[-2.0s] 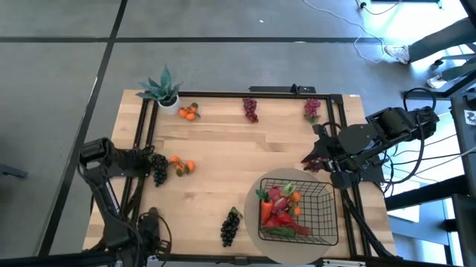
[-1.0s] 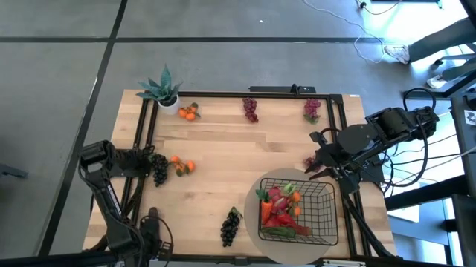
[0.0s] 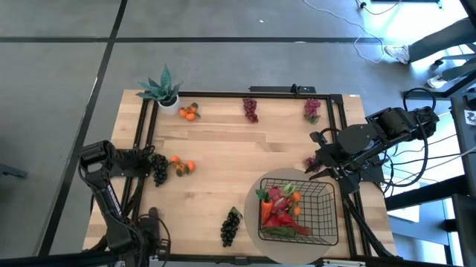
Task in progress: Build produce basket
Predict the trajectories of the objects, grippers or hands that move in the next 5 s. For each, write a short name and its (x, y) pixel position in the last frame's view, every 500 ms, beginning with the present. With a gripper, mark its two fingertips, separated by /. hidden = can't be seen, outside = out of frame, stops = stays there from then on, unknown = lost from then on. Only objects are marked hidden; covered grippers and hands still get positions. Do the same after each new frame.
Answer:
purple eggplant: (152, 221) (152, 221) (152, 220) (155, 219) (156, 218) (169, 211) (181, 204) (194, 197) (219, 197) (244, 196) (269, 195)
robot's left gripper: (147, 246)/(152, 247) (150, 242)/(157, 242) (153, 238)/(160, 238) (154, 234)/(162, 236) (154, 232)/(161, 234) (157, 230)/(160, 231) (167, 224)/(169, 225) (185, 211)/(187, 213) (220, 210)/(220, 212) (244, 203)/(244, 205) (263, 206)/(263, 208)
robot's right gripper: (309, 179)/(307, 175) (309, 179)/(307, 175) (309, 179)/(307, 175) (309, 179)/(307, 175) (309, 179)/(307, 175) (309, 179)/(307, 175) (309, 179)/(307, 175) (309, 179)/(307, 175) (309, 179)/(307, 175) (318, 172)/(316, 167) (317, 167)/(316, 162)

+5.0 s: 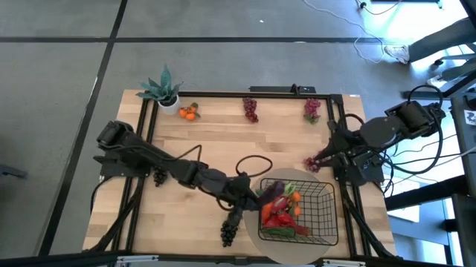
purple eggplant: (269, 195) (274, 200) (278, 205) stops
robot's left gripper: (263, 206)/(263, 208) (272, 213)/(272, 215) (271, 217)/(270, 219) (271, 217)/(270, 219) (270, 218)/(270, 219) (270, 218)/(270, 220) (270, 218)/(270, 220) (270, 218)/(269, 220) (270, 215)/(270, 217) stops
robot's right gripper: (317, 167)/(316, 162) (319, 169)/(317, 164) (319, 169)/(317, 164) (311, 182)/(309, 177) (305, 189)/(304, 186) (299, 193)/(297, 186) (298, 200)/(294, 192) (290, 203)/(287, 196) (289, 203)/(286, 198) stops

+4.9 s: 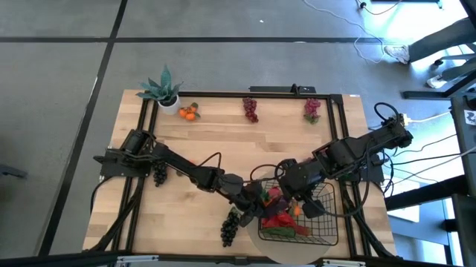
robot's left gripper: (270, 212)/(270, 215) (267, 219)/(266, 223) (262, 219)/(260, 223) (253, 204)/(252, 209) (249, 201)/(247, 206) (249, 201)/(247, 206) (248, 201)/(247, 206) (247, 200)/(245, 205) (242, 197)/(241, 202) (223, 177)/(223, 182) (196, 162)/(199, 166)
robot's right gripper: (287, 201)/(287, 200) (293, 205)/(293, 205) (293, 204)/(293, 203) (289, 202)/(289, 202) (285, 205)/(284, 204) (283, 207)/(282, 205) (285, 208)/(283, 203) (290, 202)/(288, 196) (286, 192)/(284, 186) (290, 169)/(290, 163) (287, 157)/(289, 150)

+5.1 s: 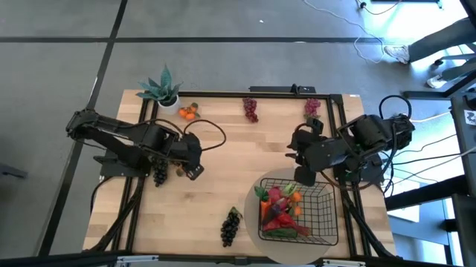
tangerine cluster with leaves: (182, 165) (182, 165) (182, 165) (182, 165) (182, 165) (183, 164) (191, 161) (211, 154) (231, 145) (241, 137) (242, 133)
robot's left gripper: (192, 160)/(195, 164) (182, 156)/(186, 159) (176, 161)/(179, 164) (179, 162)/(182, 165) (177, 163)/(179, 166) (179, 163)/(181, 165) (185, 163)/(185, 163) (208, 153)/(208, 153) (229, 149)/(229, 149) (238, 138)/(238, 138) (238, 136)/(238, 136)
robot's right gripper: (287, 155)/(288, 149) (285, 150)/(285, 144) (284, 143)/(284, 137) (284, 141)/(283, 135) (284, 141)/(283, 135) (284, 141)/(283, 135) (284, 141)/(284, 135) (292, 145)/(291, 139) (282, 151)/(281, 145) (255, 140)/(255, 134) (244, 142)/(244, 136)

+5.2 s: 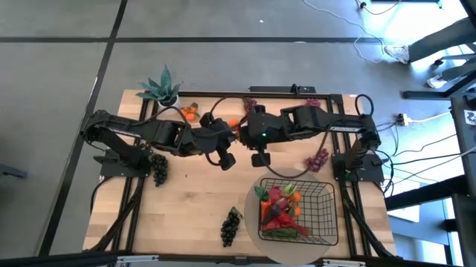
tangerine cluster with leaves: (242, 132) (242, 131) (243, 131) (247, 132) (264, 138) (293, 159) (308, 184) (311, 205) (308, 206) stops
robot's left gripper: (239, 136)/(239, 136) (239, 136)/(239, 136) (239, 136)/(239, 138) (237, 133)/(239, 138) (234, 137)/(236, 142) (233, 137)/(234, 142) (233, 137)/(234, 142) (234, 148)/(235, 153) stops
robot's right gripper: (243, 140)/(242, 134) (241, 137)/(241, 136) (241, 137)/(241, 137) (250, 139)/(250, 139) (266, 139)/(266, 139) (299, 164)/(299, 164) (311, 189)/(311, 189) (313, 213)/(313, 213) (312, 204)/(312, 204) stops

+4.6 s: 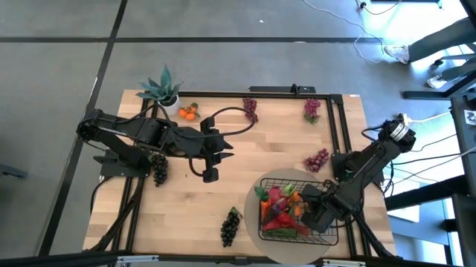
robot's left gripper: (234, 148)/(235, 153) (234, 148)/(235, 153) (233, 148)/(234, 153) (208, 145)/(210, 148) (191, 159)/(194, 162) (203, 148)/(206, 150) (197, 115)/(200, 116) (193, 103)/(196, 105) stops
robot's right gripper: (311, 204)/(312, 204) (311, 204)/(312, 202) (309, 208)/(312, 204) (304, 203)/(307, 198) (294, 180)/(296, 174) (292, 145)/(293, 139) (286, 128)/(287, 122) (281, 120)/(283, 114) (281, 115)/(283, 110) stops

